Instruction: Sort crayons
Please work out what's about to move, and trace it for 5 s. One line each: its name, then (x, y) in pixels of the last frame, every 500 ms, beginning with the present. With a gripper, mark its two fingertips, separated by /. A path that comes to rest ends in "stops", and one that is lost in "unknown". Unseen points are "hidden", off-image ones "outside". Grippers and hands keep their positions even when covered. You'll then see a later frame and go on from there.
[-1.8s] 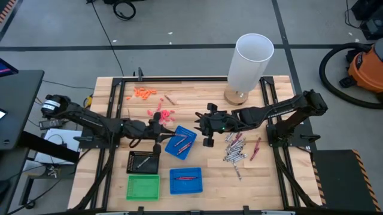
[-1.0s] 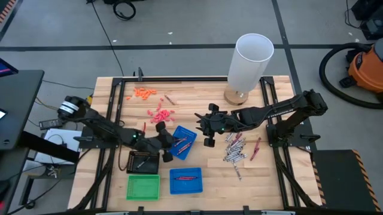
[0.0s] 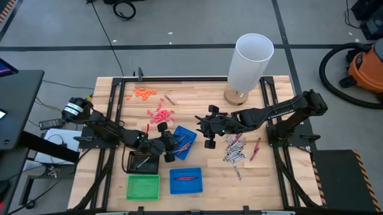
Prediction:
robot's left gripper: (180, 136)/(182, 142) (177, 134)/(178, 140) (173, 125)/(174, 131) (172, 117)/(172, 122) (172, 106)/(172, 110) (171, 103)/(171, 109) (172, 101)/(170, 107) (172, 100)/(170, 105) (172, 101)/(170, 105) (173, 102)/(171, 106) (172, 97)/(171, 101)
robot's right gripper: (197, 129)/(197, 125) (201, 125)/(202, 121) (203, 122)/(204, 118) (203, 121)/(204, 117) (200, 123)/(201, 119) (198, 124)/(199, 120) (197, 125)/(197, 121) (195, 124)/(196, 120) stops

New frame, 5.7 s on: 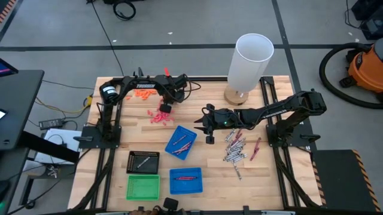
robot's left gripper: (171, 100)/(170, 101) (171, 99)/(171, 99) (171, 97)/(171, 97) (181, 120)/(181, 120) (183, 138)/(183, 138) (182, 139)/(182, 139) (182, 138)/(182, 140) (182, 139)/(182, 142) (186, 139)/(186, 142) (193, 137)/(194, 140) (195, 137)/(195, 140)
robot's right gripper: (194, 127)/(194, 123) (196, 127)/(196, 122) (201, 124)/(201, 120) (205, 122)/(206, 118) (205, 123)/(206, 119) stops

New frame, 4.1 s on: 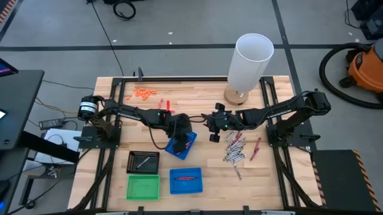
robot's left gripper: (187, 138)/(188, 142) (194, 137)/(194, 140) (195, 137)/(195, 140) (195, 137)/(195, 140) (195, 137)/(196, 140) (194, 137)/(195, 141) (189, 140)/(189, 144) (181, 136)/(180, 140) (176, 134)/(175, 138) (167, 127)/(167, 130) (166, 126)/(166, 130)
robot's right gripper: (203, 124)/(204, 120) (203, 125)/(204, 120) (203, 125)/(204, 120) (203, 125)/(204, 120) (203, 125)/(204, 120) (206, 125)/(207, 121) (207, 123)/(208, 119) (209, 122)/(210, 118) (214, 122)/(215, 118) (218, 121)/(219, 118) (221, 123)/(222, 119)

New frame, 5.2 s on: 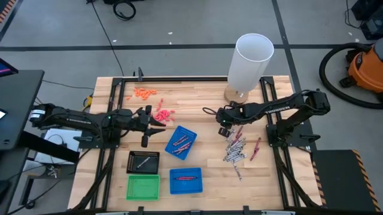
light gray crayon: (238, 172) (238, 172) (238, 172) (238, 172) hidden hidden hidden hidden hidden (189, 138) (186, 136)
robot's left gripper: (166, 126)/(166, 130) (166, 126)/(166, 130) (166, 126)/(166, 130) (166, 126)/(166, 129) (166, 126)/(165, 130) (166, 127)/(165, 130) (165, 127)/(165, 131) (165, 131)/(164, 135) (165, 132)/(165, 135) (171, 128)/(170, 132) (177, 131)/(176, 137)
robot's right gripper: (221, 121)/(223, 118) (227, 135)/(228, 131) (232, 155)/(234, 151) (233, 169)/(235, 166) (237, 173)/(240, 170) (238, 174)/(241, 172) (239, 174)/(239, 173) (231, 171)/(231, 171) (215, 155)/(216, 154) (199, 139)/(199, 138) (185, 135)/(185, 134)

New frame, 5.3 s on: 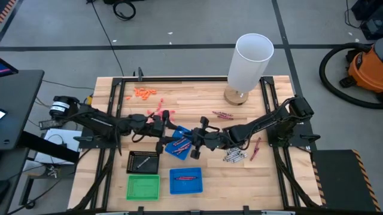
light gray crayon: (182, 133) (183, 135) (184, 137) (184, 138) hidden hidden hidden (150, 183) (151, 185) (153, 188) (153, 188)
robot's left gripper: (183, 130)/(182, 138) (186, 131)/(185, 137) (185, 135)/(185, 136) (180, 141)/(179, 142) (158, 159)/(158, 160) (145, 181)/(145, 182) (142, 184)/(142, 186) (142, 185)/(141, 187) (142, 184)/(141, 188) (145, 182)/(143, 186) (152, 171)/(150, 176)
robot's right gripper: (183, 135)/(184, 134) (183, 135)/(183, 134) (182, 137)/(183, 134) (191, 143)/(192, 137) (201, 135)/(204, 130) (201, 135)/(203, 130) (200, 135)/(202, 130) (199, 135)/(201, 130) (199, 135)/(201, 130) (202, 135)/(204, 129) (208, 130)/(211, 125)

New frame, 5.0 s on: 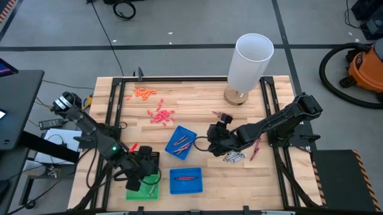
robot's left gripper: (152, 171)/(150, 176) (157, 161)/(155, 165) (158, 152)/(156, 156) (156, 154)/(154, 158) (157, 144)/(156, 148) (160, 144)/(158, 148) (157, 141)/(155, 145) stops
robot's right gripper: (208, 130)/(211, 125) (219, 128)/(221, 123) (234, 136)/(236, 131) (231, 133)/(232, 128) (227, 124)/(228, 120) (221, 121)/(221, 117) (221, 122)/(222, 118) (222, 119)/(223, 115) (224, 122)/(225, 119) (224, 124)/(225, 122) (224, 124)/(224, 123)

